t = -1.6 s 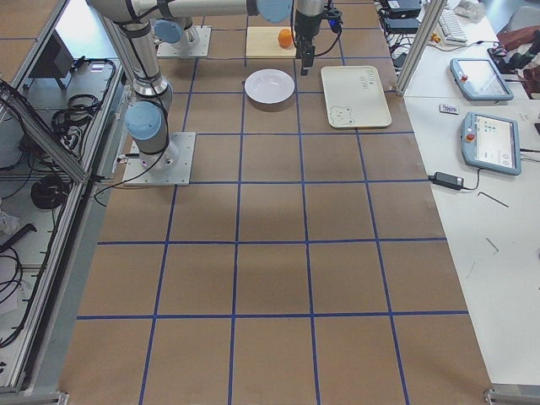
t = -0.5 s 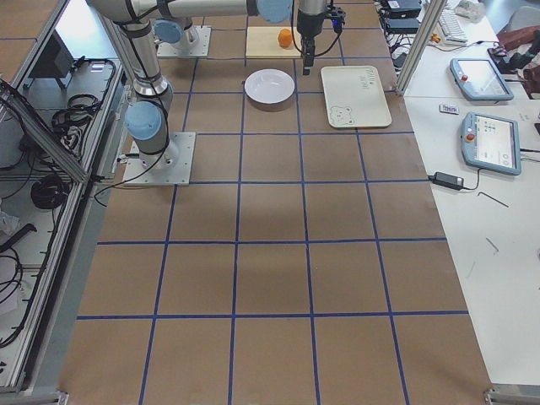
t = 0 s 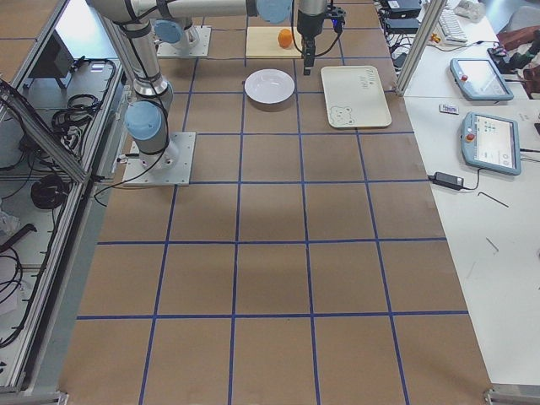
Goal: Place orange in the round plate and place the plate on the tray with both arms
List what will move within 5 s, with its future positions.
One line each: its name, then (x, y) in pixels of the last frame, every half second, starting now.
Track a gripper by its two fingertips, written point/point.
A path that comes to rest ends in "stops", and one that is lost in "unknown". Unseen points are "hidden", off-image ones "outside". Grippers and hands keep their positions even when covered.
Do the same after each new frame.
orange: (285, 38) (285, 38) (285, 38) (285, 38) (285, 38) (285, 38) (277, 48) (268, 60) (266, 69) (264, 78) (262, 85)
robot's left gripper: outside outside outside (295, 8)/(296, 19) (288, 26)/(287, 38) (285, 31)/(284, 40) (284, 31)/(284, 39) (269, 53)/(269, 63) (259, 76)/(261, 85) (266, 71)/(268, 83) (283, 38)/(285, 50)

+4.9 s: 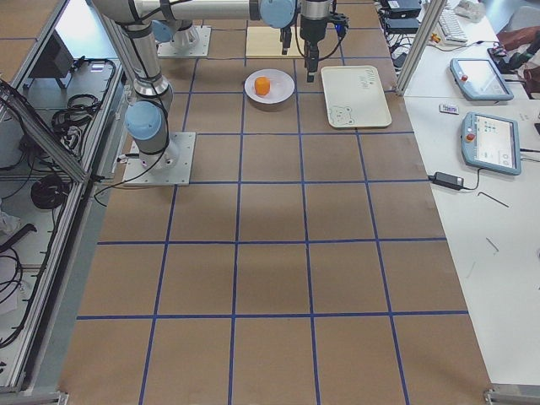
orange: (262, 85) (262, 85) (262, 85) hidden hidden hidden hidden hidden (273, 74) (286, 72) (309, 69)
white round plate: (269, 86) (269, 86) (269, 86) (269, 86) (269, 86) (269, 86) (270, 86) (272, 84) (274, 82) (285, 78) (304, 74)
robot's left gripper: (280, 45)/(282, 57) (284, 9)/(284, 20) outside/(287, 2) outside outside outside outside outside outside stops
robot's right gripper: (308, 68)/(310, 82) (306, 68)/(307, 85) (301, 75)/(301, 94) (290, 84)/(289, 104) (281, 87)/(280, 107) (280, 86)/(280, 106) (277, 83)/(277, 103) (276, 87)/(277, 103) (278, 94)/(279, 96) (286, 90)/(286, 92) (301, 84)/(301, 86)

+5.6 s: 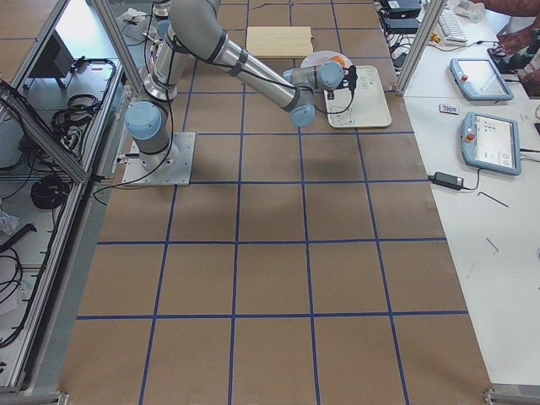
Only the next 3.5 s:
orange: (337, 64) hidden hidden hidden hidden (359, 83) stops
white round plate: (326, 68) (334, 75) (343, 82) (352, 89) stops
robot's right gripper: (332, 83)/(332, 85) (354, 92)/(353, 94) (355, 100)/(355, 101) (358, 92)/(357, 108) (358, 84)/(356, 104) (331, 74)/(329, 92) (303, 62)/(301, 79) (297, 57)/(294, 74)

